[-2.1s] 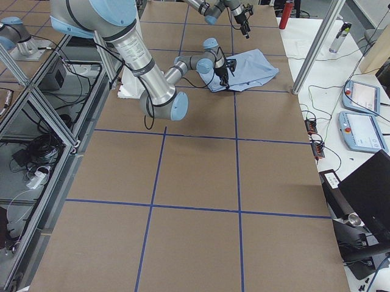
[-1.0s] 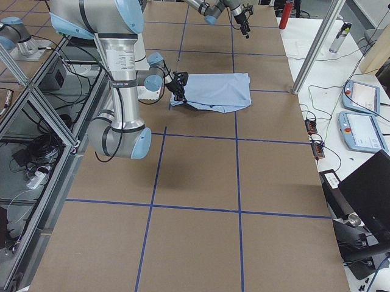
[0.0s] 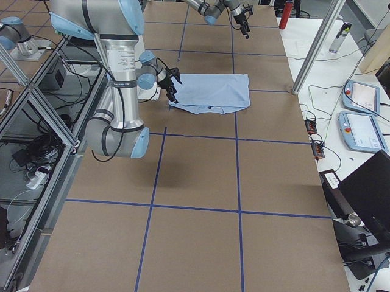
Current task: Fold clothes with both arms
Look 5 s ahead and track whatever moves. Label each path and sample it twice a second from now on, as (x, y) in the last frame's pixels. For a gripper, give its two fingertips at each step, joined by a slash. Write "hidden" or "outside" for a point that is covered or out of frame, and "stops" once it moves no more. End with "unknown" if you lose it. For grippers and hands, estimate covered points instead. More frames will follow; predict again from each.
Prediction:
robot's right gripper: (176, 94)/(177, 103) (171, 94)/(174, 101) (171, 98)/(173, 100) (171, 98)/(172, 100) (170, 98)/(172, 100) (170, 98)/(171, 100) (170, 98)/(171, 99) (173, 97)/(173, 97) (174, 104)/(174, 104) (167, 107)/(167, 107) (166, 103)/(165, 106)

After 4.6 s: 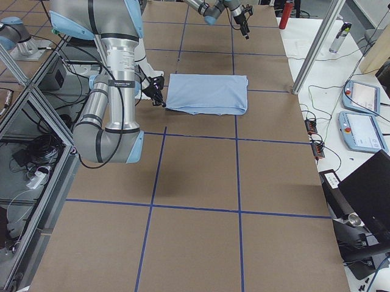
robot's left gripper: (248, 33)/(247, 39) (248, 33)/(247, 39) (246, 35)/(245, 40) (245, 36)/(244, 41) (245, 37)/(244, 42) (244, 37)/(244, 42) (244, 37)/(244, 42) (242, 38)/(242, 43) (220, 41)/(220, 42) (201, 51)/(203, 51) (188, 63)/(189, 63)
robot's right gripper: (165, 106)/(165, 107) (167, 99)/(167, 104) (184, 90)/(184, 100) (201, 98)/(204, 106) (202, 103)/(205, 111) (202, 106)/(206, 113) (207, 112)/(211, 119) (207, 106)/(211, 114) (202, 94)/(201, 107) (195, 89)/(191, 102) (193, 88)/(189, 101)

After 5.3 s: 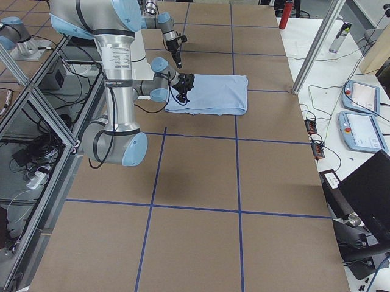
robot's left gripper: (179, 68)/(181, 69) (174, 75)/(175, 76) (173, 76)/(175, 77) (173, 76)/(174, 77) (173, 76)/(173, 76) (173, 76)/(173, 76) (173, 76)/(174, 76) (173, 76)/(174, 76) (173, 76)/(173, 76) (173, 76)/(173, 76) (173, 71)/(173, 71)
robot's right gripper: (193, 88)/(189, 101) (193, 88)/(189, 101) (192, 88)/(188, 101) (191, 89)/(187, 102) (188, 89)/(183, 101) (180, 91)/(174, 101) (178, 96)/(171, 105) (177, 98)/(170, 107) (177, 98)/(170, 106) (175, 99)/(173, 101) (176, 94)/(175, 94)

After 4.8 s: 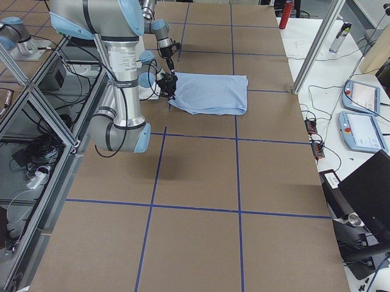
light blue shirt: (209, 94) (204, 90) (199, 86) (196, 83) (200, 85) (204, 86) stops
robot's left gripper: (173, 76)/(173, 76) (171, 60)/(171, 60) (167, 42)/(167, 42) (180, 43)/(180, 43) (197, 51)/(197, 51) (209, 58)/(209, 58) (215, 65)/(215, 65) (217, 66)/(217, 67) (218, 65)/(218, 67) (218, 60)/(219, 65) (219, 60)/(219, 65)
robot's right gripper: (175, 98)/(175, 99) (175, 85)/(175, 86) (170, 73)/(170, 74) (181, 72)/(180, 73) (195, 78)/(195, 79) (204, 84)/(203, 85) (208, 89)/(207, 90) (212, 92)/(211, 93) (215, 88)/(212, 93) (212, 79)/(208, 89) (206, 84)/(205, 92)

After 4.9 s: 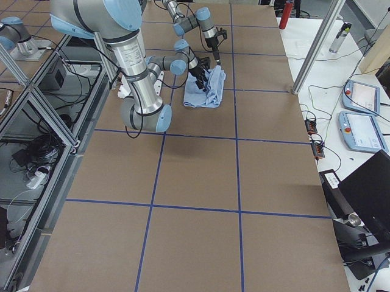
robot's left gripper: (219, 60)/(219, 65) (218, 60)/(219, 65) (218, 59)/(219, 65) (218, 59)/(219, 65) (218, 60)/(218, 66) (214, 66)/(214, 72) (213, 70)/(213, 76) (219, 69)/(220, 76) (232, 64)/(234, 71) (235, 61)/(236, 68) (234, 60)/(235, 66)
robot's right gripper: (206, 82)/(205, 91) (206, 86)/(206, 94) (214, 90)/(215, 98) (234, 96)/(235, 104) (238, 90)/(239, 100) (236, 89)/(237, 99) (236, 89)/(237, 99) (236, 90)/(237, 99) (236, 90)/(237, 99) (231, 85)/(231, 96) (223, 91)/(223, 99)

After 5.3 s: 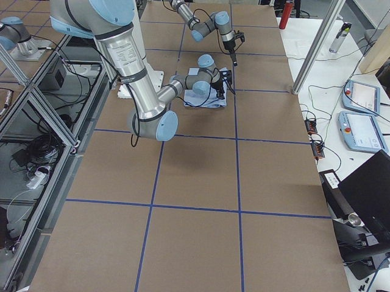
robot's left gripper: (234, 60)/(235, 66) (234, 60)/(235, 66) (234, 60)/(235, 66) (234, 60)/(235, 66) (234, 60)/(235, 66) (234, 60)/(235, 66) (234, 60)/(235, 66) (233, 61)/(234, 67) (224, 68)/(226, 74) (223, 70)/(224, 76) (224, 71)/(226, 77)
robot's right gripper: (223, 93)/(223, 99) (225, 93)/(225, 98) (223, 96)/(223, 100) (222, 95)/(222, 99) (222, 97)/(222, 99) (225, 99)/(225, 99) (229, 101)/(229, 102) (233, 101)/(233, 104) (239, 96)/(242, 107) stops

